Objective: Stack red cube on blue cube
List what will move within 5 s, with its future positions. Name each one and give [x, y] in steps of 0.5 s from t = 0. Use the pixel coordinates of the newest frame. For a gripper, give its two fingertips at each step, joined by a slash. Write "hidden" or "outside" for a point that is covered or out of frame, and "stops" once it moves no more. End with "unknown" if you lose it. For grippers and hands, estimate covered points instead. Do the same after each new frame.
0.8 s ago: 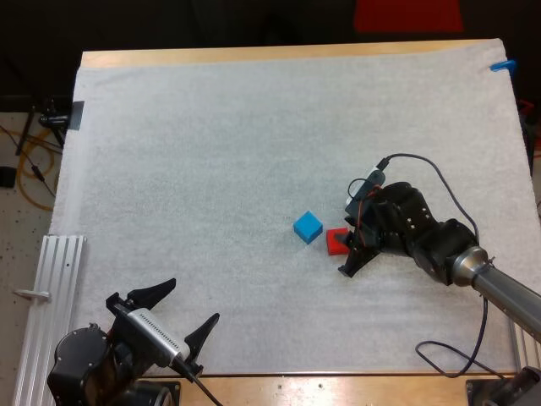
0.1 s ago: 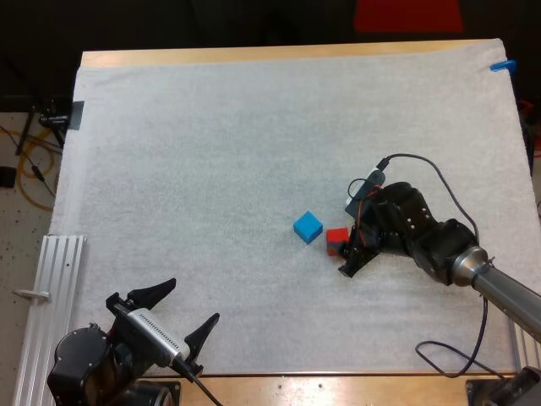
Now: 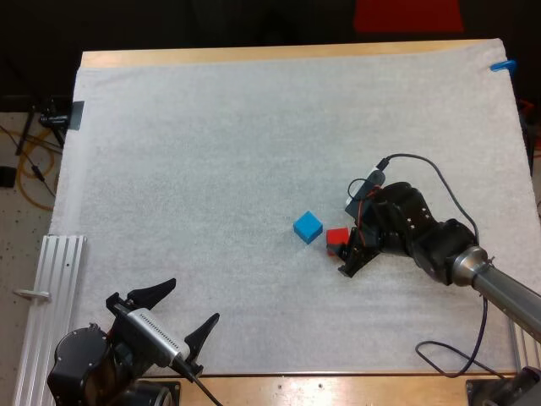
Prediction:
red cube: [338, 242] [338, 242] [338, 238] [336, 221] [316, 225] [304, 227] [304, 223] stops
robot's left gripper: [175, 287]/[213, 317] [175, 287]/[213, 317] [175, 287]/[213, 317] [175, 287]/[213, 317] [175, 287]/[213, 317] [175, 287]/[213, 317] [175, 287]/[213, 317] [175, 287]/[213, 317] [175, 287]/[213, 317] [175, 287]/[213, 317] [159, 269]/[202, 291]
robot's right gripper: [336, 245]/[350, 206] [333, 252]/[347, 215] [333, 247]/[342, 220] [331, 226]/[342, 198] [305, 236]/[312, 206] [299, 232]/[307, 203] [300, 229]/[309, 201] [302, 231]/[311, 202] [300, 230]/[311, 199] [304, 223]/[319, 187] [371, 179]/[403, 151]

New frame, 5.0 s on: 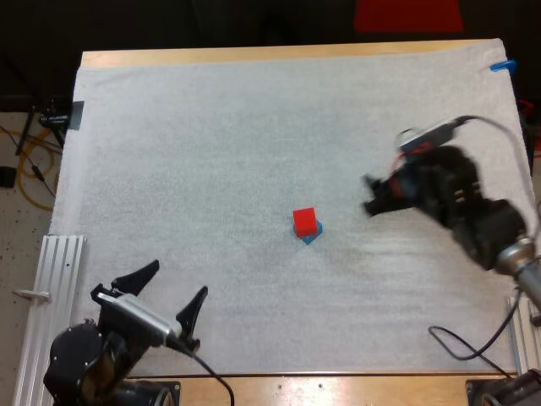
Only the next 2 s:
robot's left gripper: [159, 269]/[202, 291] [120, 243]/[170, 252] [108, 261]/[162, 275] [120, 287]/[171, 306] [139, 283]/[186, 300]
robot's right gripper: [371, 179]/[403, 151] [476, 170]/[524, 151] [489, 237]/outside [485, 285]/[537, 268] [473, 291]/[521, 273]

